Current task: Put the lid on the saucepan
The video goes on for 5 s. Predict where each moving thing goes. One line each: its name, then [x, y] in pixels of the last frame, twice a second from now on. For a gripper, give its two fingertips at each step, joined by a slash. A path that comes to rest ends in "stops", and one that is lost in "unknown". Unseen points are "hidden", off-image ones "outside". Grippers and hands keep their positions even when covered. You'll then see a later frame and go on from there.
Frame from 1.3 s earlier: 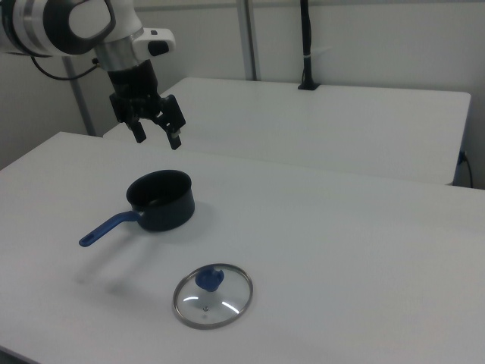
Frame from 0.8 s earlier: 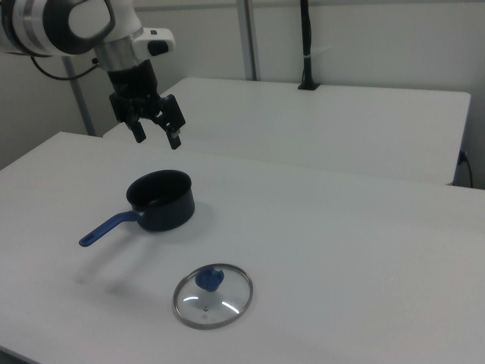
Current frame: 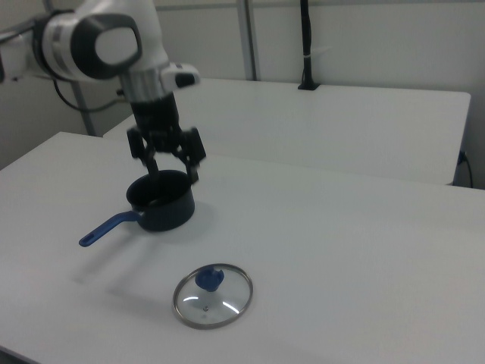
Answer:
glass lid with blue knob: [213, 295] [213, 295] [212, 284] [210, 266] [188, 223] [159, 174] [154, 178] [150, 184] [154, 187] stops
gripper: [194, 181]/[158, 177] [223, 252]/[189, 245] [230, 293]/[201, 281] [226, 278]/[208, 269] [200, 179]/[184, 170] [166, 172]/[157, 163] [160, 181]/[151, 172] [158, 184]/[150, 176] [162, 181]/[152, 169] [171, 151]/[163, 135] [156, 128]/[143, 115]

